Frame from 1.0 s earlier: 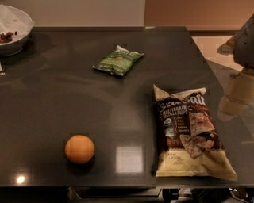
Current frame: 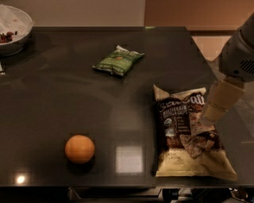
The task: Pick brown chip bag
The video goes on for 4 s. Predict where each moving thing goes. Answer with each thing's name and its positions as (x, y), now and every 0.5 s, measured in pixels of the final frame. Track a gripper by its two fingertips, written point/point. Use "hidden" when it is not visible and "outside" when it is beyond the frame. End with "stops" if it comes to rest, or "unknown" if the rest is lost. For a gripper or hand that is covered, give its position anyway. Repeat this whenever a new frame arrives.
brown chip bag: (192, 135) (192, 135) (192, 135) (192, 135) (191, 135) (191, 127) (192, 114) (195, 99) (198, 84)
robot gripper: (204, 124)/(212, 65) (191, 133)/(206, 78) (181, 140)/(201, 87) (179, 139)/(198, 97) (181, 138)/(192, 111) (183, 126)/(190, 113) (186, 112)/(191, 103) (189, 96)/(194, 88) (192, 81)/(196, 73)

